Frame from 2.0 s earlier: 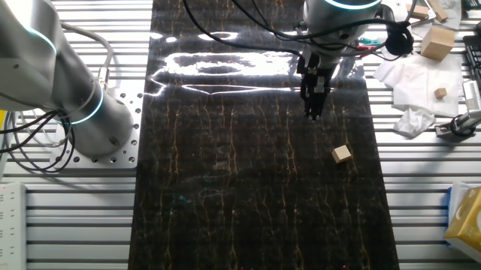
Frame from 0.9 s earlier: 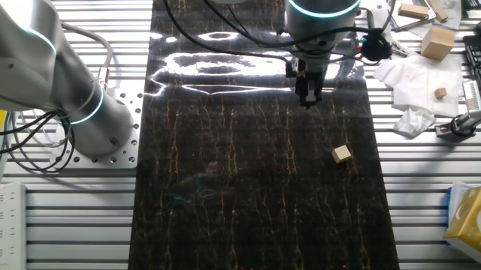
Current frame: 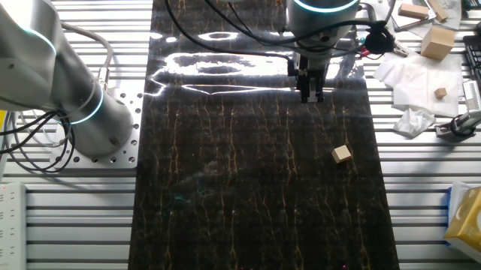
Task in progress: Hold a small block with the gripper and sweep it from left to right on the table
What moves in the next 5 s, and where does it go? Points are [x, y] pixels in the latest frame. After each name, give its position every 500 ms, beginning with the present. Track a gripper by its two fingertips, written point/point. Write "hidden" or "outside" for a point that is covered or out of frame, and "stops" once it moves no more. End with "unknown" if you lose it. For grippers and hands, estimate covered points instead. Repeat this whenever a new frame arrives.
gripper: [305, 98]/[305, 98] [305, 98]/[305, 98] [306, 97]/[306, 97] [307, 94]/[307, 101] [311, 95]/[312, 102] [313, 90]/[314, 105] [320, 90]/[321, 106] [324, 94]/[326, 110] [331, 96]/[333, 115] [339, 96]/[343, 119] [342, 98]/[346, 121]

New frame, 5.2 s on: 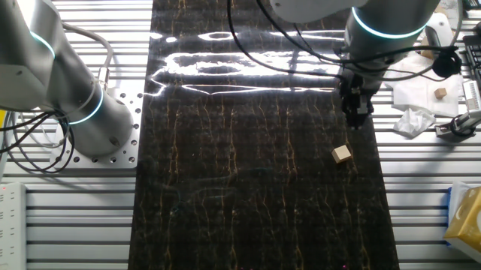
gripper: [344, 100]/[348, 123] [346, 103]/[351, 126] [348, 104]/[353, 128] [350, 106]/[354, 129] [352, 108]/[357, 132] [353, 110]/[358, 133] [353, 112]/[358, 135] [353, 114]/[357, 135] [353, 116]/[357, 139] stops

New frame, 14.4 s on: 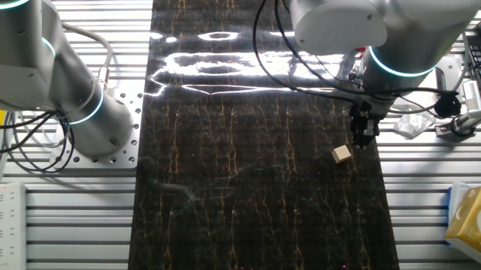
gripper: [355, 119]/[355, 141] [354, 118]/[355, 141] [352, 118]/[354, 141] [353, 118]/[355, 141] [354, 119]/[357, 141] [351, 119]/[355, 141] [353, 119]/[356, 141] [353, 119]/[356, 141] [354, 121]/[357, 143] [354, 124]/[358, 146] [355, 128]/[359, 151]

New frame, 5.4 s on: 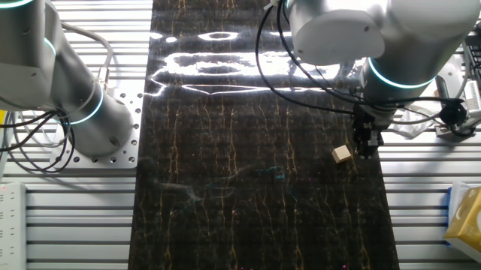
gripper: [355, 128]/[358, 151] [355, 129]/[358, 151] [354, 129]/[356, 152] [349, 130]/[351, 153] [347, 130]/[349, 153] [348, 129]/[349, 152] [348, 124]/[350, 147] [348, 123]/[350, 146] [347, 123]/[349, 146] [348, 124]/[349, 146] [350, 127]/[351, 150]

